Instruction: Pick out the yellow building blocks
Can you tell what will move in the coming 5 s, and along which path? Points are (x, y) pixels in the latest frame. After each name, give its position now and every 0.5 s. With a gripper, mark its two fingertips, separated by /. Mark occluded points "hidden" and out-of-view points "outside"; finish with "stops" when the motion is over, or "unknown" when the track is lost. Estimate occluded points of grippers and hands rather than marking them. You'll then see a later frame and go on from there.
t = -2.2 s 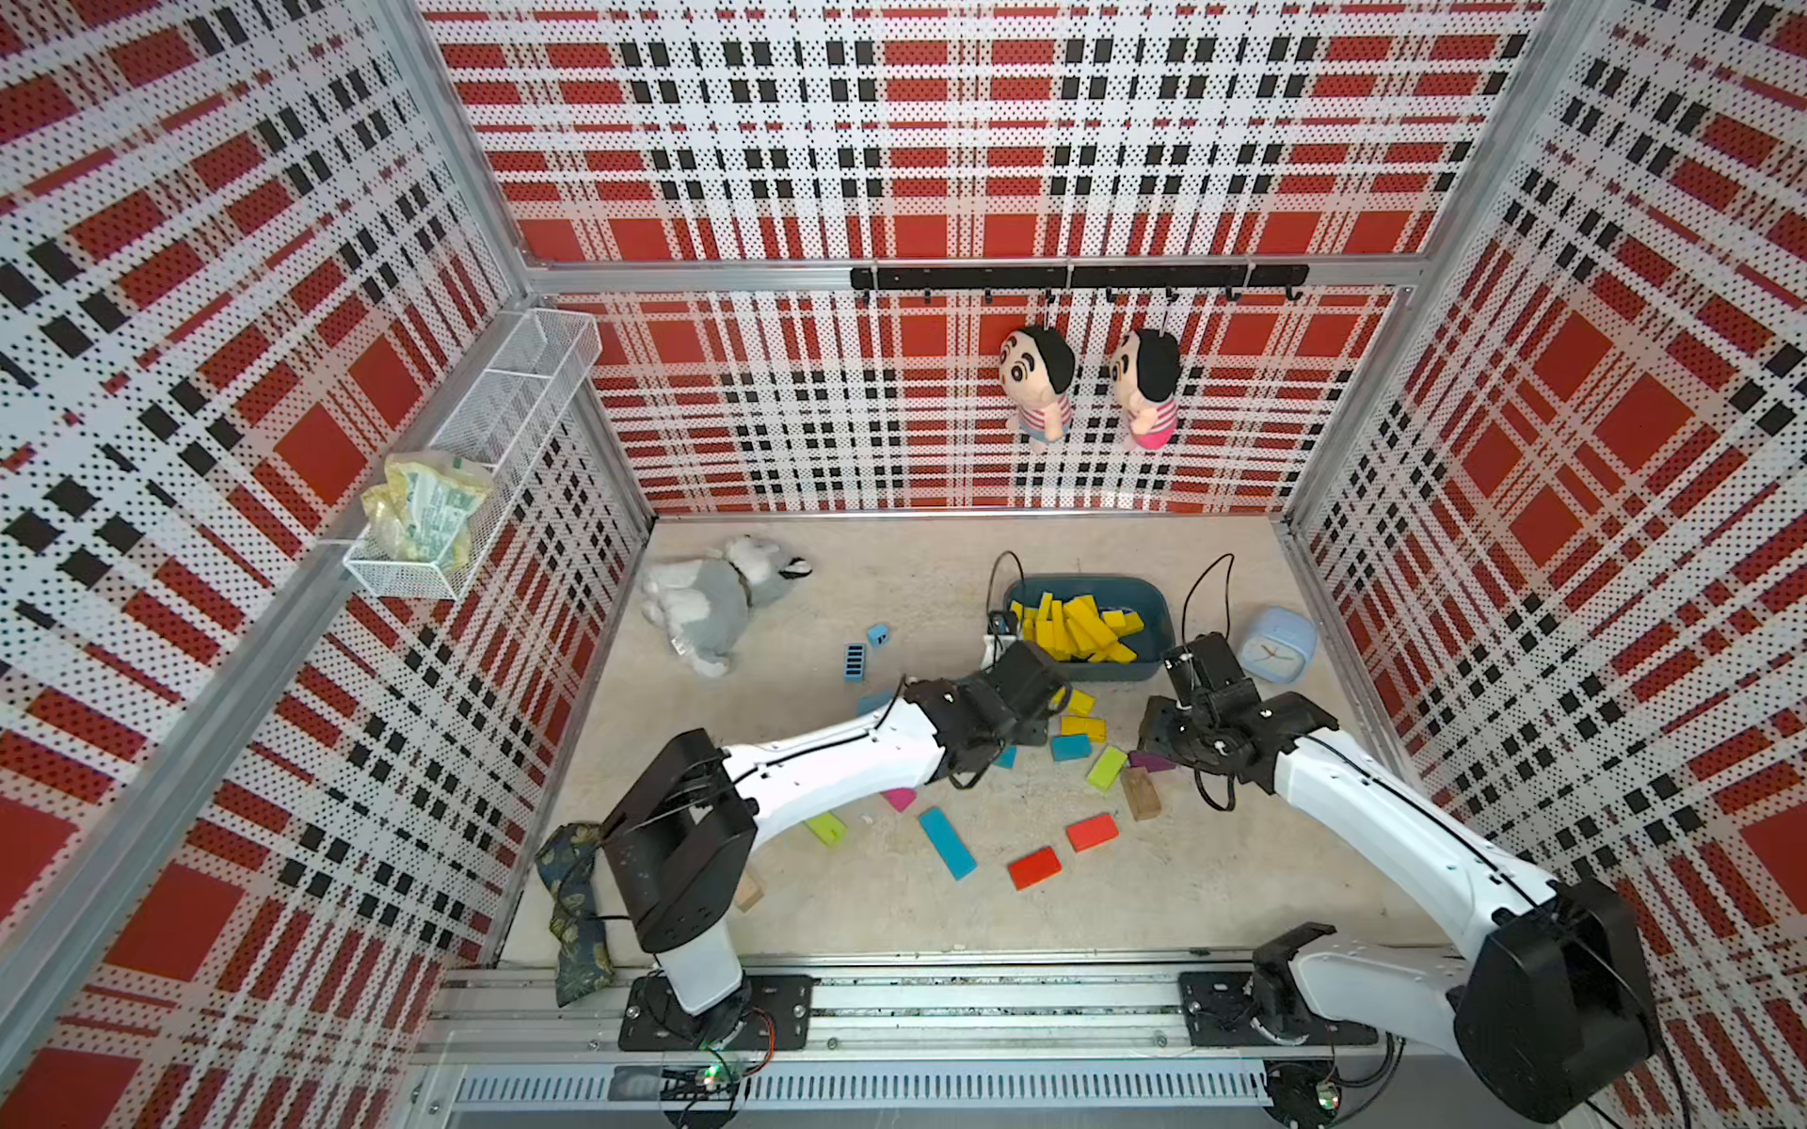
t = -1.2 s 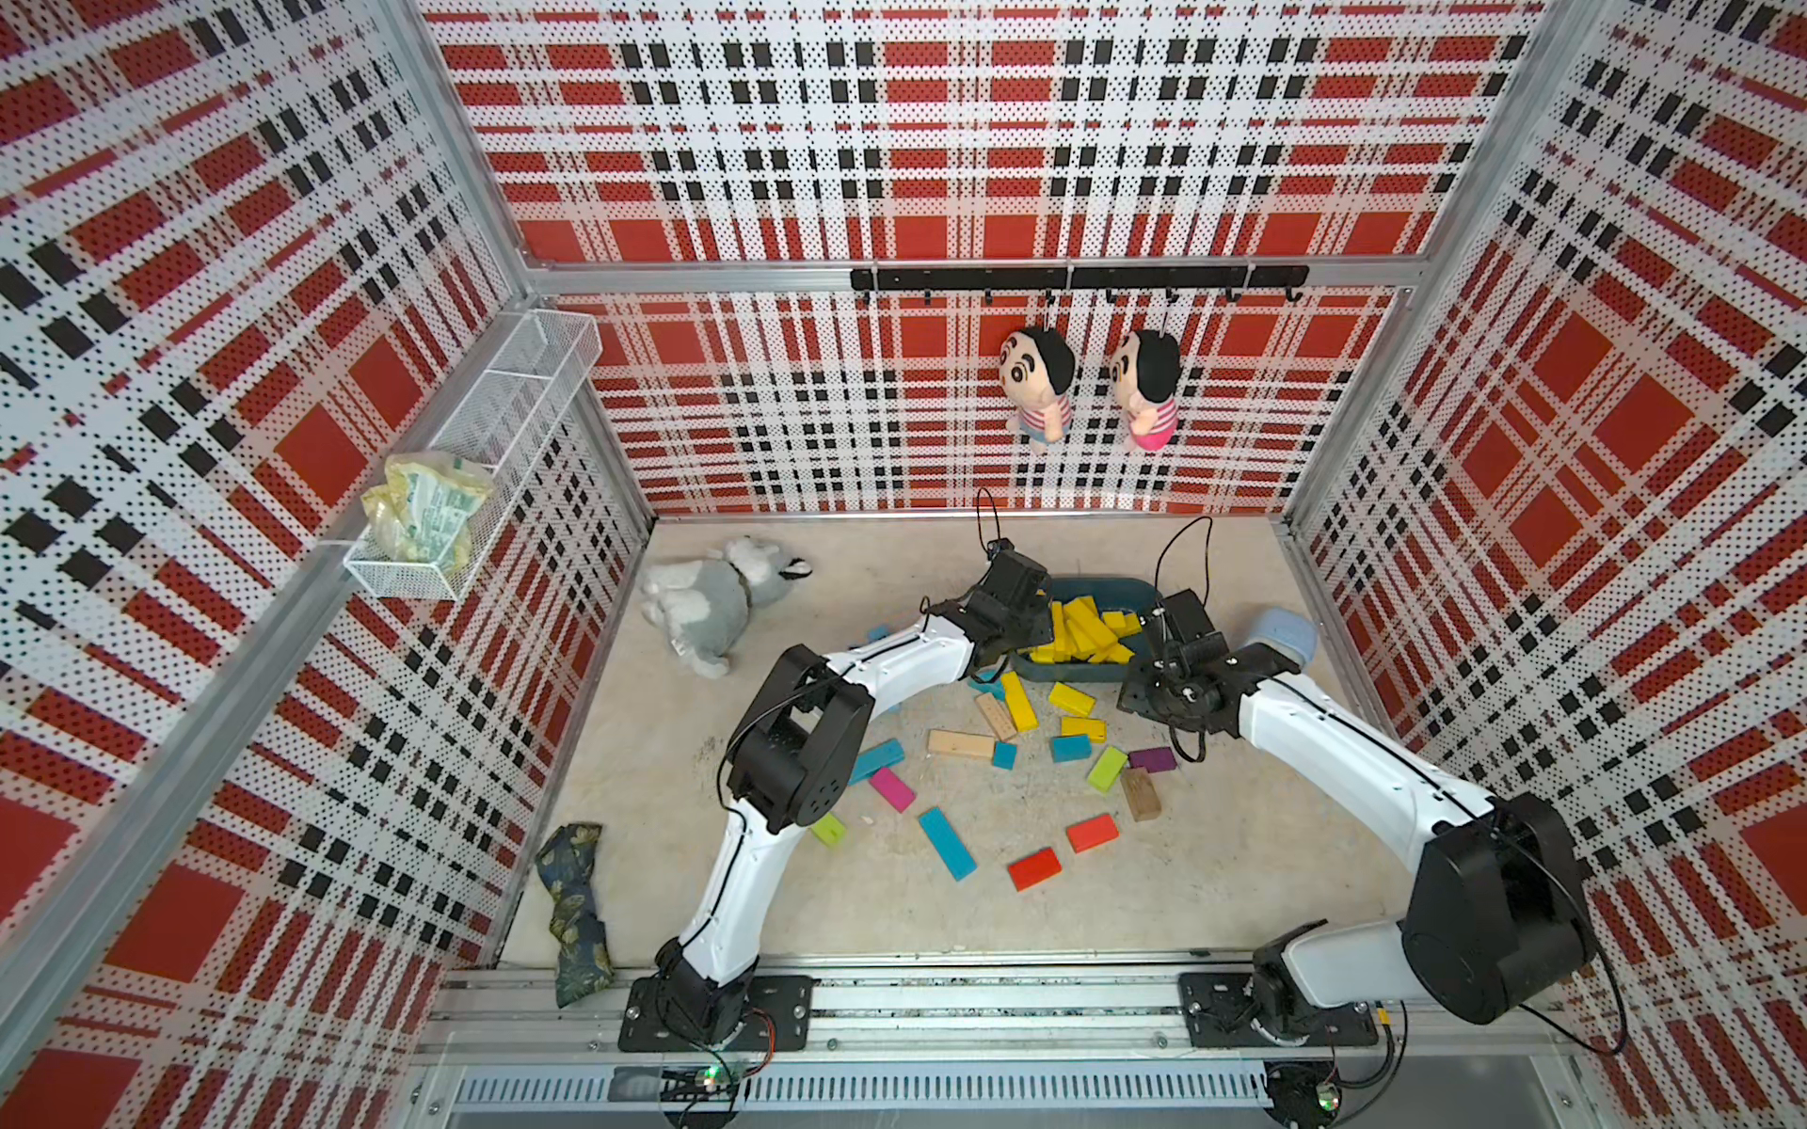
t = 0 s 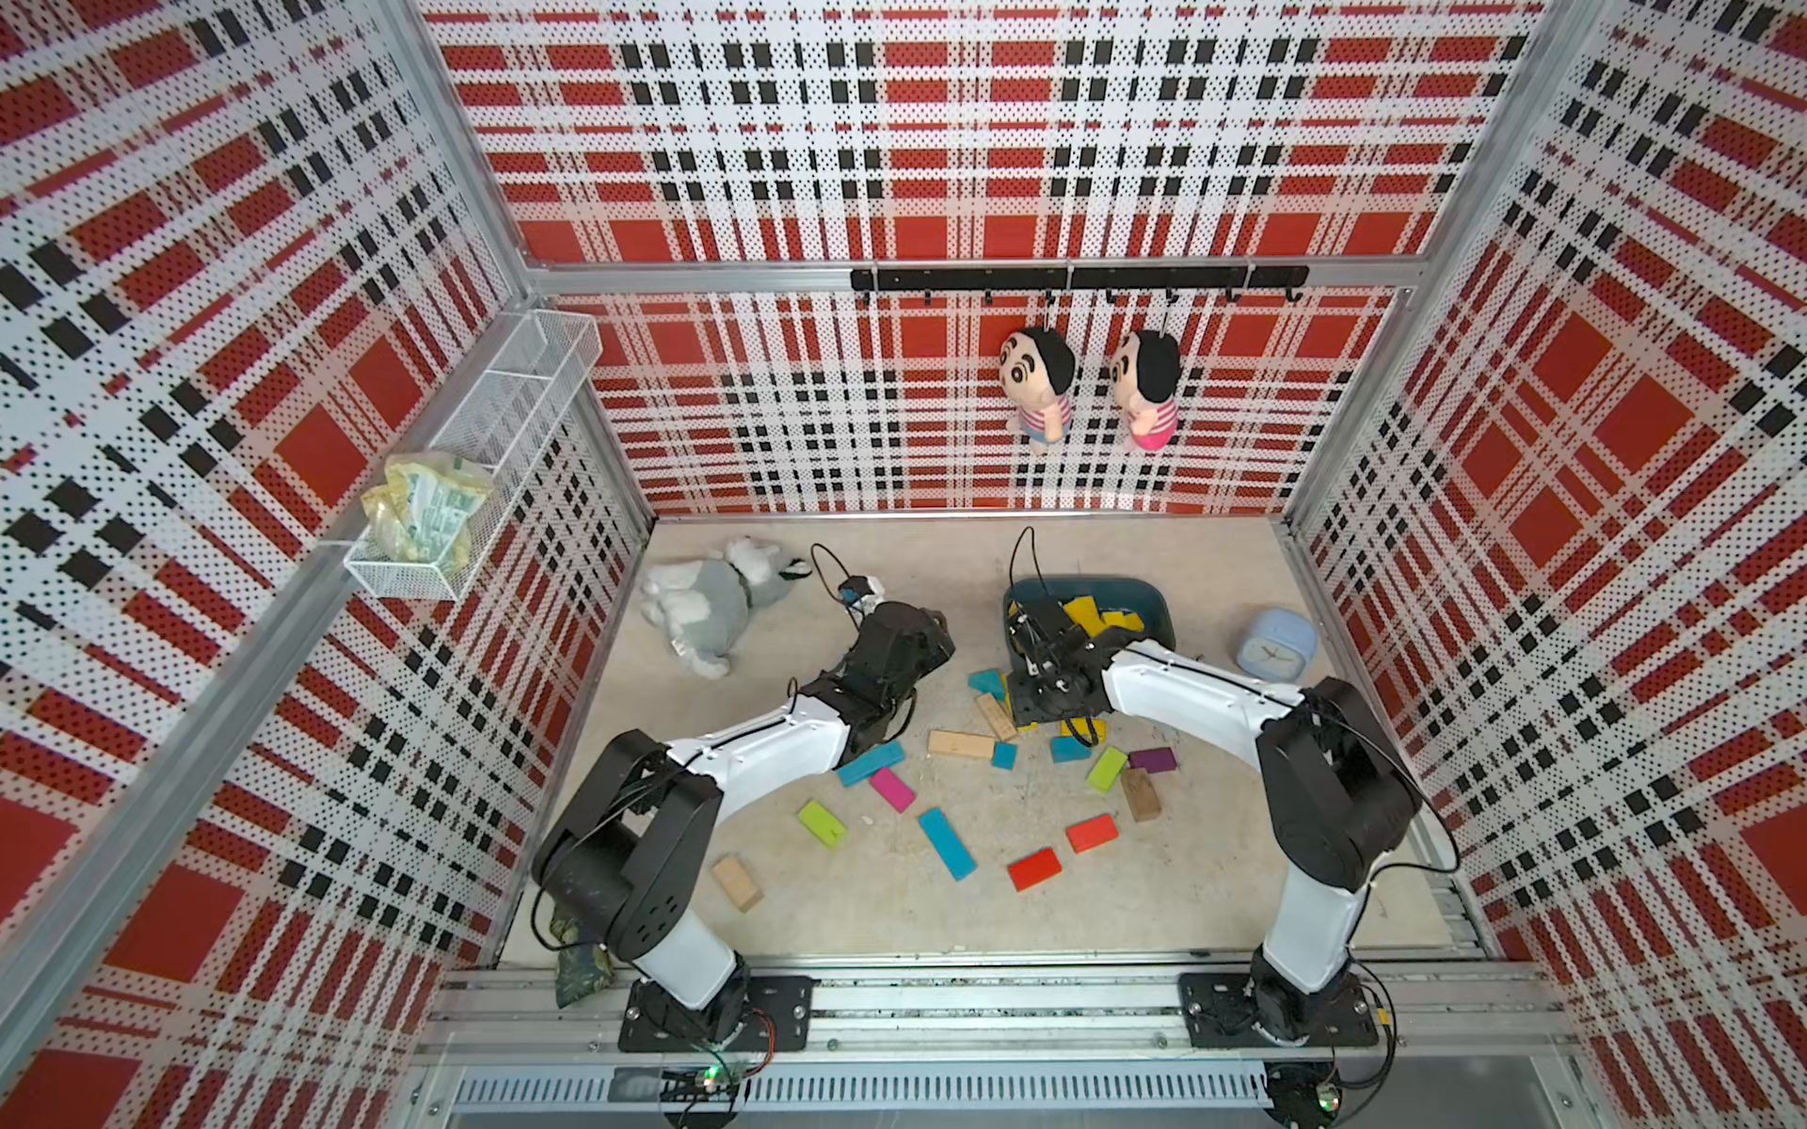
long yellow block: (1016, 700) (1019, 706) (1019, 706) (1019, 706) hidden hidden (1093, 652) hidden hidden hidden hidden
robot's left gripper: (917, 635)/(944, 617) (891, 640)/(916, 619) (887, 641)/(911, 620) (886, 639)/(908, 619) (884, 638)/(908, 617) (879, 638)/(903, 617) stops
robot's right gripper: (1015, 705)/(1050, 699) (1003, 702)/(1035, 694) (1006, 710)/(1033, 704) (1016, 714)/(1036, 710) (1037, 683)/(1057, 678) (1065, 629)/(1086, 628) (1067, 632)/(1096, 631) (1062, 675)/(1087, 658) (1057, 708)/(1075, 688) stops

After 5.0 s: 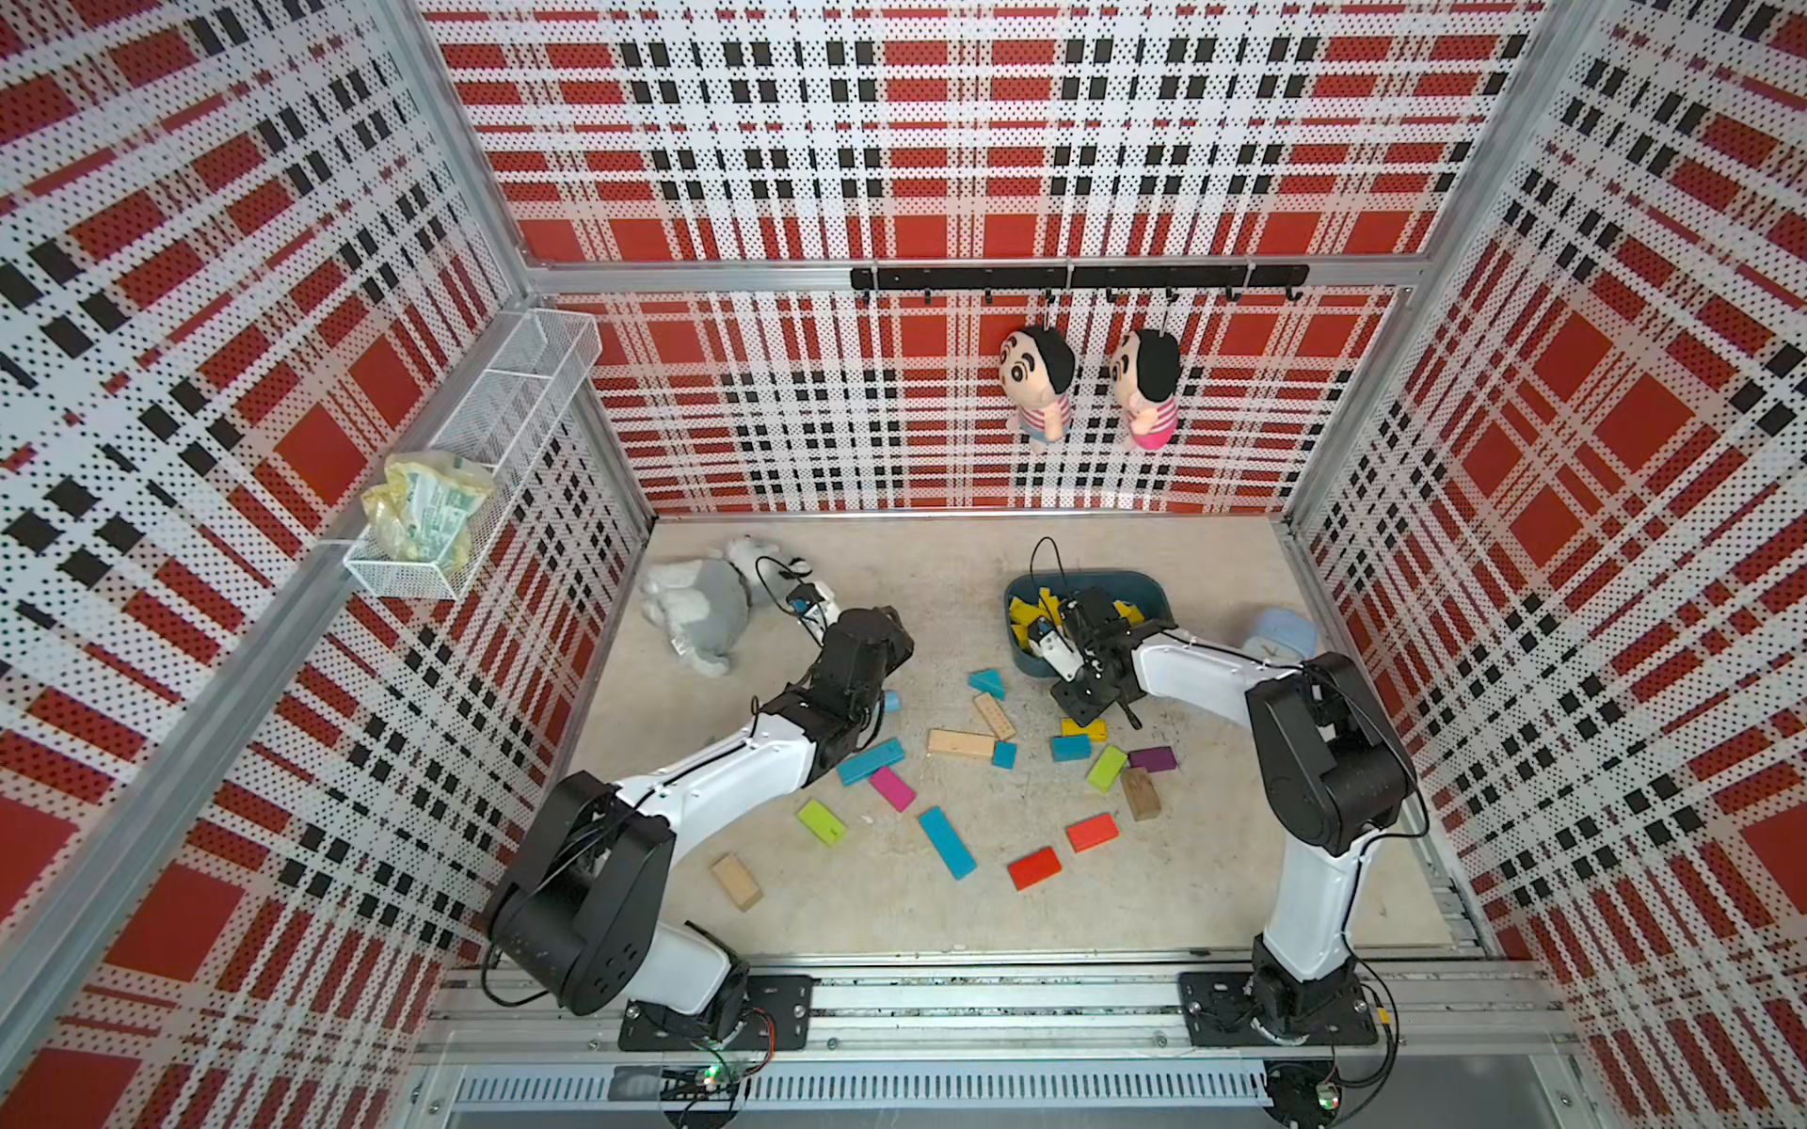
yellow arch block: (1081, 728) (1081, 728) (1081, 728) (1081, 728) (1081, 728) (1081, 728) (1081, 728) (1079, 726) (1076, 721) (1078, 699) (1080, 660)
robot's left gripper: (868, 632)/(892, 611) (866, 633)/(890, 612) (865, 633)/(889, 612) (862, 636)/(886, 615) (861, 636)/(886, 615) (914, 611)/(948, 598) (933, 616)/(968, 605) (906, 623)/(942, 610) (899, 626)/(934, 611) (892, 630)/(926, 615) (882, 635)/(915, 618)
robot's right gripper: (1067, 707)/(1084, 691) (1069, 695)/(1083, 682) (1070, 659)/(1087, 648) (1070, 616)/(1089, 614) (1067, 626)/(1097, 624) (1095, 660)/(1123, 648) (1106, 728)/(1119, 699) (1089, 743)/(1095, 716) (1082, 736)/(1086, 719) (1091, 729)/(1096, 711) (1093, 635)/(1110, 627)

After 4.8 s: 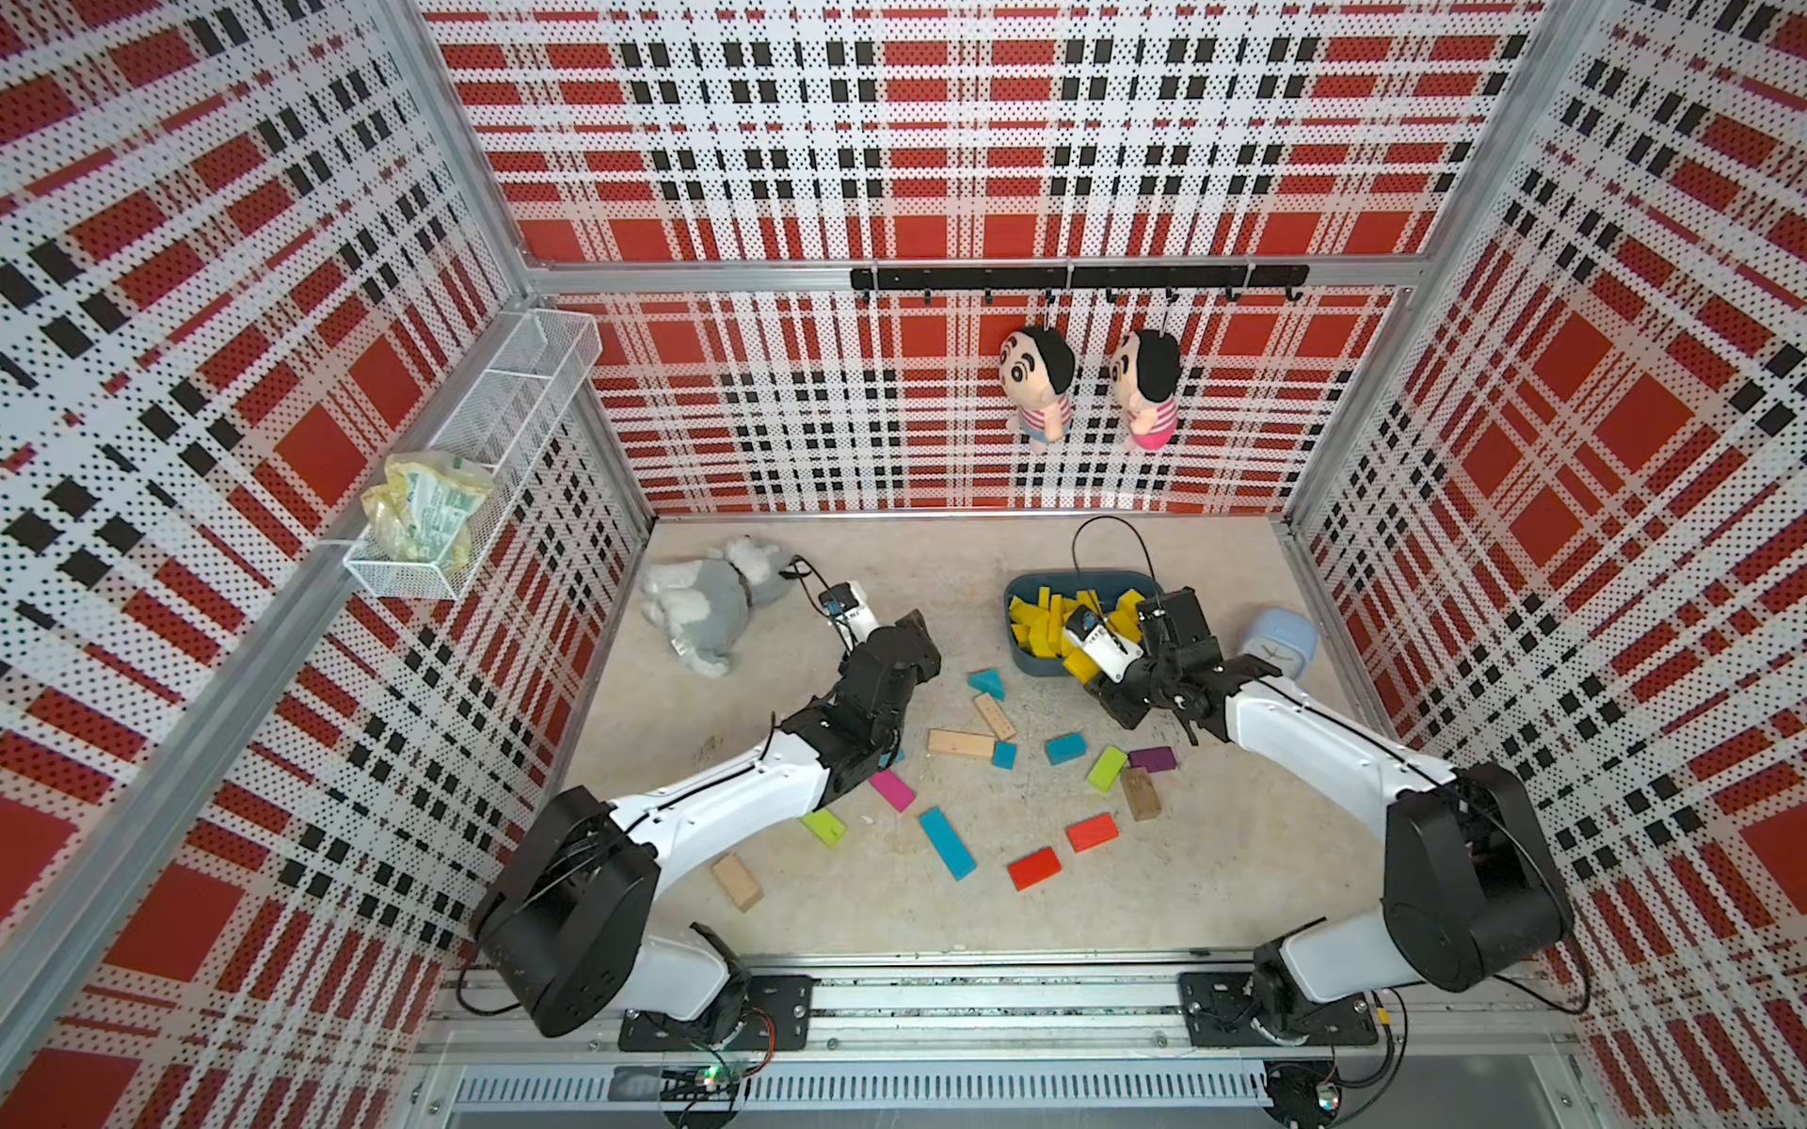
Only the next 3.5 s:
robot's left gripper: (885, 632)/(918, 615) (869, 644)/(902, 625) (842, 653)/(873, 632) (716, 676)/(753, 641) (654, 700)/(710, 665) (675, 694)/(745, 672) (678, 674)/(750, 653) (672, 669)/(744, 644)
robot's right gripper: (1088, 687)/(1100, 672) (1080, 611)/(1099, 610) (1072, 628)/(1096, 629) (1120, 616)/(1177, 619) (1187, 674)/(1246, 681) (1186, 667)/(1257, 672) (1191, 653)/(1262, 661) (1192, 653)/(1264, 661)

